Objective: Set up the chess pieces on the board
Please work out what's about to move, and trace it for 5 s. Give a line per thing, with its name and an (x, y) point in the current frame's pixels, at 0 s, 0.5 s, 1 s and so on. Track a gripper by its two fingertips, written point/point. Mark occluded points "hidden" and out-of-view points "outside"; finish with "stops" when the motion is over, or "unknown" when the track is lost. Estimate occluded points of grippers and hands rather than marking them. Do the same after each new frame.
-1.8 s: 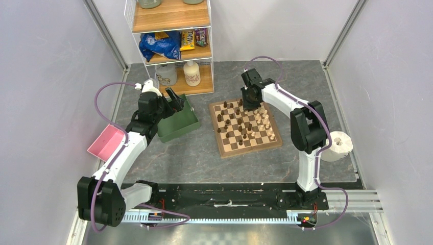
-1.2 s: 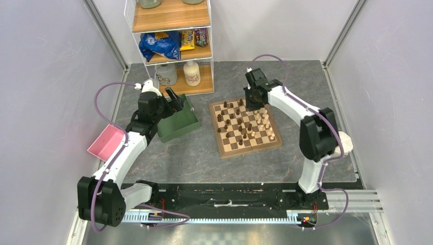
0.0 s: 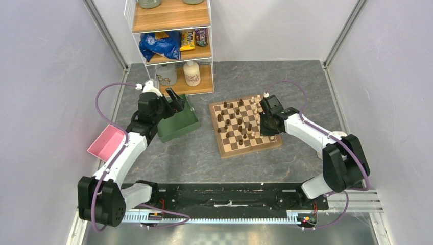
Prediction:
light chess pawn: (253, 134) (253, 134) (253, 134) (253, 134) (253, 134) (253, 134) (253, 134) (253, 134) (253, 134) (255, 135) (262, 139)
robot's right gripper: (262, 134)/(263, 134) (264, 132)/(265, 132) (264, 132)/(265, 132) (262, 132)/(266, 133) (257, 127)/(263, 127) (250, 133)/(256, 132) (252, 131)/(255, 131) (252, 131)/(255, 131) (252, 132)/(255, 132) (254, 132)/(255, 132) (265, 138)/(265, 138)

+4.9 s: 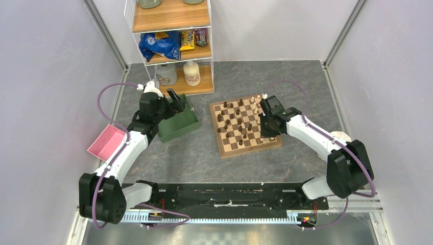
robot's left gripper: (170, 108)/(185, 102) (170, 108)/(185, 101) (170, 108)/(185, 101) (170, 107)/(185, 101) (170, 107)/(185, 100) (170, 94)/(185, 87) (173, 95)/(189, 90) (186, 100)/(202, 99) (190, 102)/(205, 102) (181, 103)/(198, 103) (178, 103)/(195, 102)
robot's right gripper: (263, 136)/(263, 136) (266, 138)/(267, 138) (266, 137)/(267, 137) (265, 137)/(268, 137) (261, 134)/(270, 134) (252, 119)/(265, 119) (241, 103)/(251, 104) (238, 104)/(246, 105) (237, 103)/(244, 104) (233, 108)/(239, 108) (235, 109)/(240, 109)

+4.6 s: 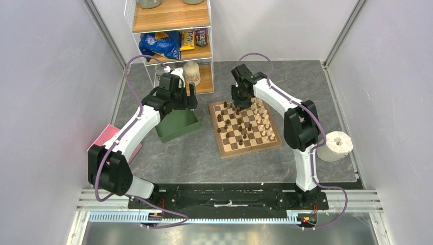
dark chess rook: (237, 112) (237, 112) (237, 112) (237, 112) (237, 110) (225, 99) (218, 101) (217, 106) stops
robot's right gripper: (234, 109)/(240, 109) (235, 108)/(240, 108) (236, 110)/(240, 110) (237, 110)/(240, 110) (238, 109)/(239, 109) (222, 93)/(224, 93) (217, 101)/(219, 100) (216, 104)/(218, 104) stops

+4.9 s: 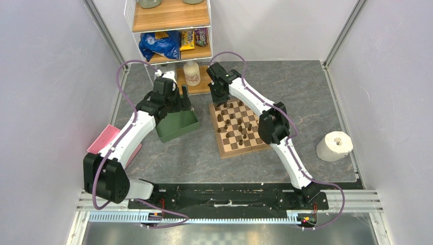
dark chess knight: (241, 102) (241, 102) (241, 102) (241, 102) (241, 102) (241, 102) (232, 99) (219, 103) (218, 107) (217, 111) (218, 112)
robot's right gripper: (215, 106)/(217, 105) (213, 106)/(219, 105) (218, 92)/(226, 91) (239, 95)/(246, 95) (238, 99)/(243, 99) (241, 101)/(242, 101) (236, 96)/(237, 96) (220, 100)/(221, 100) (218, 105)/(218, 105) (217, 109)/(218, 109) (218, 111)/(219, 111)

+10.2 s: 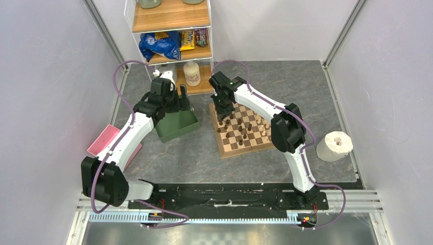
robot's right gripper: (220, 119)/(221, 118) (219, 119)/(222, 118) (219, 119)/(222, 118) (220, 119)/(221, 118) (219, 119)/(221, 119) (219, 119)/(221, 118) (219, 119)/(222, 119) (217, 120)/(224, 118) (221, 111)/(231, 109) (243, 119)/(253, 118) (247, 122)/(253, 122)

